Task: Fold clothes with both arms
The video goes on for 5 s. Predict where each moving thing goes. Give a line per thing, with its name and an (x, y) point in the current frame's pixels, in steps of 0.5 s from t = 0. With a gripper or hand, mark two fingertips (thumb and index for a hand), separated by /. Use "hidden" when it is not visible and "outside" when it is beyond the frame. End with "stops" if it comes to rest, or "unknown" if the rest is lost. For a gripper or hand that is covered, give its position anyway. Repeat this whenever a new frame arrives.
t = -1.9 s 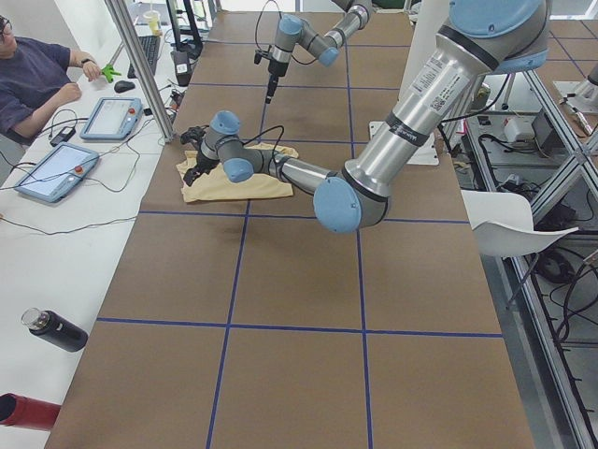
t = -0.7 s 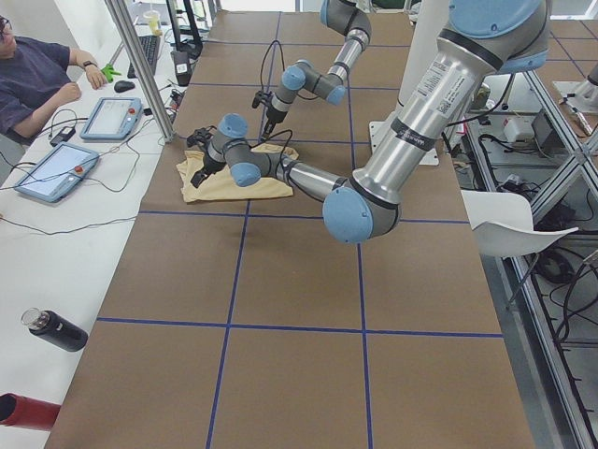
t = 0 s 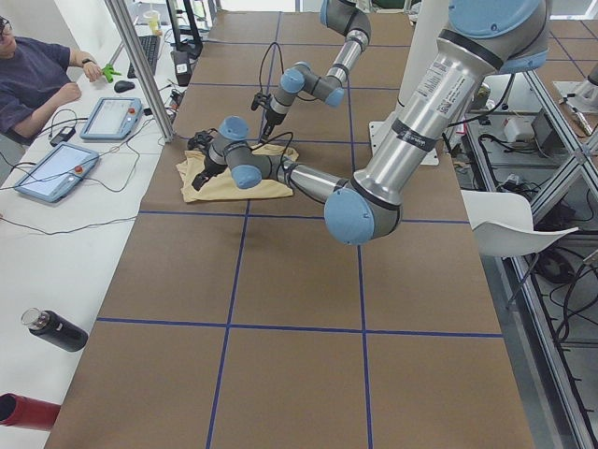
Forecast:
pale yellow shirt: (237, 173) (237, 173) (237, 173) (243, 169) (259, 156) (262, 153) (265, 150) stops
robot's right gripper: (262, 144)/(263, 140) (261, 147)/(263, 142) (262, 146)/(263, 145) (265, 141)/(265, 141) (288, 123)/(288, 123) (296, 122)/(296, 122) (289, 124)/(290, 117) (273, 138)/(276, 124) (275, 138)/(275, 122) (267, 125)/(266, 109) (272, 108)/(270, 93)

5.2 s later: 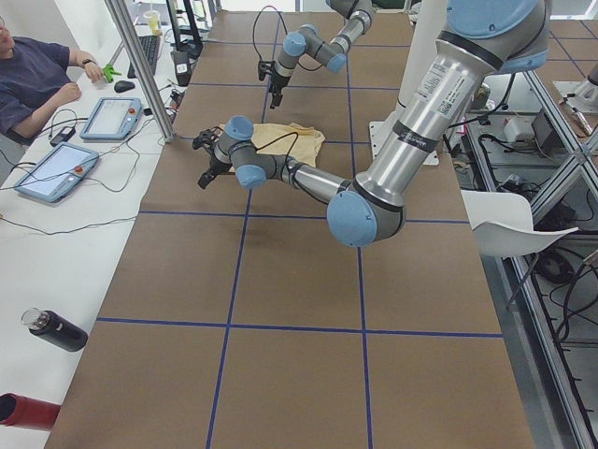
robot's left gripper: (203, 187)/(218, 174) (203, 188)/(219, 174) (203, 187)/(219, 174) (204, 188)/(220, 174) (205, 188)/(221, 174) (206, 190)/(221, 176) (206, 189)/(221, 176) (206, 189)/(221, 176) (206, 189)/(221, 176) (208, 186)/(223, 172) (235, 175)/(247, 159)
robot's right gripper: (272, 109)/(271, 94) (290, 126)/(290, 112) (303, 134)/(304, 119) (302, 134)/(302, 117) (299, 116)/(298, 100) (288, 112)/(288, 97) (253, 126)/(257, 111) (245, 129)/(249, 114) (243, 123)/(246, 107) (244, 110)/(246, 94) (267, 101)/(269, 89)

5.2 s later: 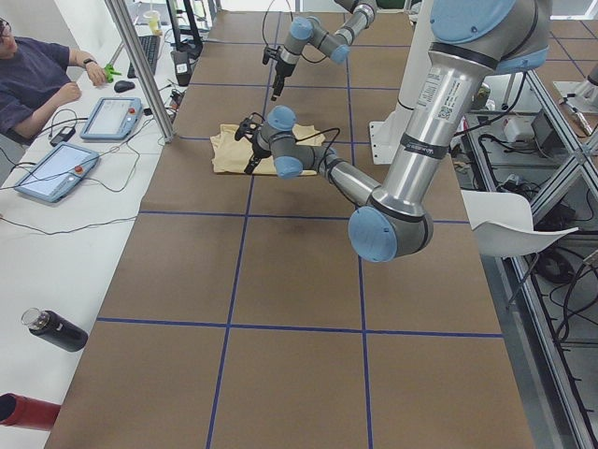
robot's left gripper: (250, 171)/(260, 154) (285, 169)/(291, 151) (296, 173)/(298, 155) (300, 174)/(300, 166) (308, 173)/(307, 166) (311, 174)/(310, 166) (312, 175)/(311, 167) (313, 176)/(312, 168) (313, 175)/(312, 169) (313, 171)/(313, 171) (313, 168)/(313, 167)
robot's right gripper: (274, 101)/(275, 90) (288, 100)/(290, 91) (289, 100)/(291, 91) (290, 101)/(292, 91) (290, 101)/(292, 92) (291, 101)/(292, 92) (291, 101)/(292, 92) (291, 102)/(293, 92) (291, 102)/(293, 92) (293, 104)/(295, 95) (296, 113)/(301, 106)

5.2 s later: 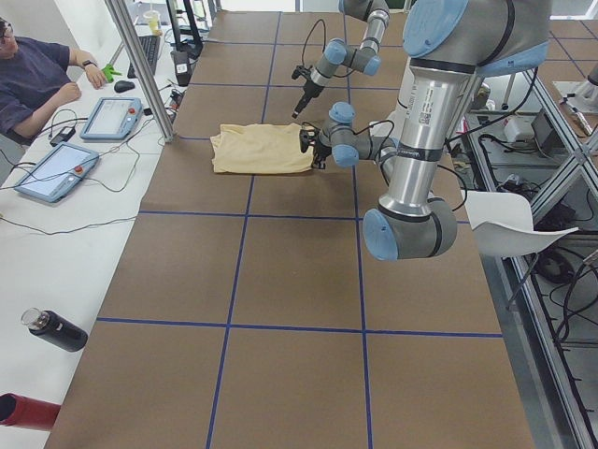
hand on the right: (89, 82)/(95, 89) (87, 77)/(93, 82) (85, 72)/(91, 76) (85, 74)/(91, 79) (84, 73)/(90, 77) (83, 72)/(89, 75) (83, 73)/(89, 76) (86, 79)/(92, 84) (87, 82)/(93, 89) (84, 82)/(90, 88) (81, 81)/(87, 87)
robot's right gripper: (294, 118)/(299, 111) (291, 127)/(295, 119) (294, 129)/(297, 123) stops

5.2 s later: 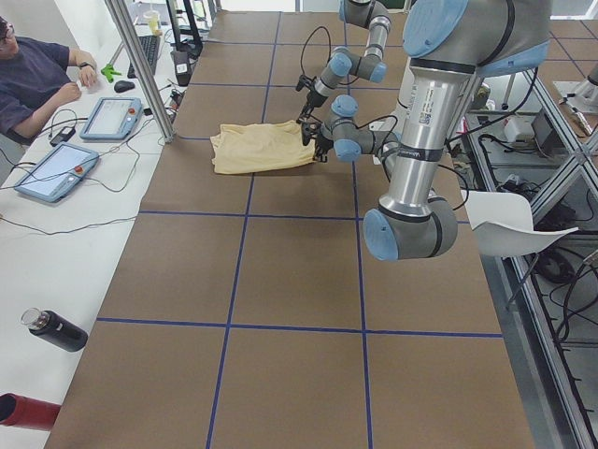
pale yellow shirt: (267, 147) (282, 141) (287, 140) (290, 140) (292, 141) (288, 143) (284, 146) stops
robot's left gripper: (315, 159)/(314, 159) (327, 143)/(327, 142) (347, 127)/(347, 127) (330, 132)/(330, 132) (295, 134)/(295, 134) (268, 150)/(268, 150) (257, 161)/(258, 161) (247, 163)/(253, 152) (245, 167)/(256, 152) stops
robot's right gripper: (298, 123)/(298, 123) (311, 110)/(311, 110) (327, 96)/(327, 96) (310, 101)/(310, 101) (292, 101)/(292, 101) (280, 108)/(280, 108) (275, 112)/(275, 112) (271, 114)/(274, 105) (278, 134)/(282, 121) (285, 148)/(289, 133) (289, 151)/(294, 137)

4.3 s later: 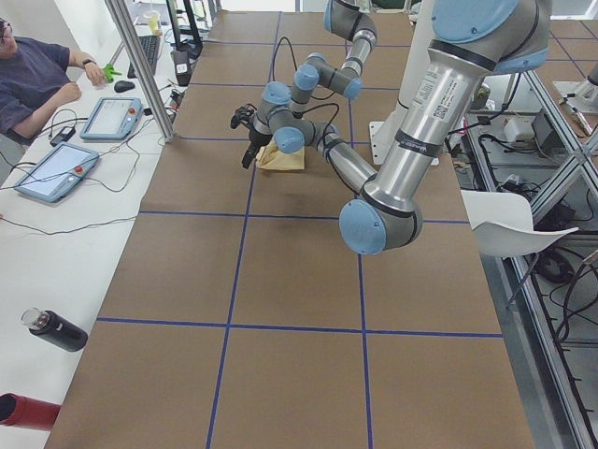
robot's left gripper: (245, 167)/(256, 152) (245, 167)/(256, 152) (245, 168)/(256, 152) (245, 168)/(256, 153) (246, 167)/(256, 152) (247, 167)/(258, 152) (248, 167)/(258, 152) (248, 167)/(258, 151) (248, 166)/(258, 150) (249, 163)/(259, 147) (258, 165)/(269, 149)
robot's right gripper: (281, 145)/(286, 131) (290, 151)/(294, 136) (285, 149)/(288, 138) (261, 133)/(262, 127) (239, 125)/(241, 119) (255, 130)/(259, 118) (271, 138)/(276, 127) (266, 133)/(270, 124) (244, 127)/(246, 121) (237, 116)/(240, 108) (258, 75)/(259, 64)

